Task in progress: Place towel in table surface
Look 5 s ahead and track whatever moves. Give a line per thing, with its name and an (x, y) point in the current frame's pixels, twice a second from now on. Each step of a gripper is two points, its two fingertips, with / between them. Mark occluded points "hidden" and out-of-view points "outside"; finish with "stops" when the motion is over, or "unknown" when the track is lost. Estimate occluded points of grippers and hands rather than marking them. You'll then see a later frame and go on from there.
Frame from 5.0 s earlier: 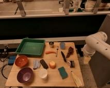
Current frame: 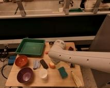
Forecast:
robot's right gripper: (58, 68)/(51, 57) (54, 68)/(47, 57) (50, 68)/(42, 58) (48, 68)/(39, 58) (47, 67)/(39, 58) (46, 67)/(38, 58) (45, 67)/(36, 58) (45, 66)/(36, 58) (44, 66)/(35, 58) (44, 66)/(34, 59) (43, 66)/(34, 59)

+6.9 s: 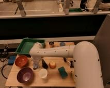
small gray-blue towel: (36, 65) (36, 65) (36, 65) (36, 65) (36, 65) (36, 65) (36, 65) (37, 64) (38, 63) (40, 62) (41, 61)
robot's right gripper: (40, 67)/(30, 62) (39, 67)/(29, 62) (39, 67)/(29, 62) (40, 67)/(30, 62) (40, 67)/(30, 62) (40, 67)/(31, 63) (40, 67)/(31, 64) (37, 66)/(34, 65) (36, 65)/(35, 65) (37, 61)/(36, 61) (39, 60)/(38, 59)

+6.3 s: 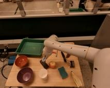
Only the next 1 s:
small gray-blue towel: (44, 58) (47, 58) (48, 58)
robot's right gripper: (45, 58)/(44, 57) (48, 57)/(47, 57) (48, 58)/(48, 57)

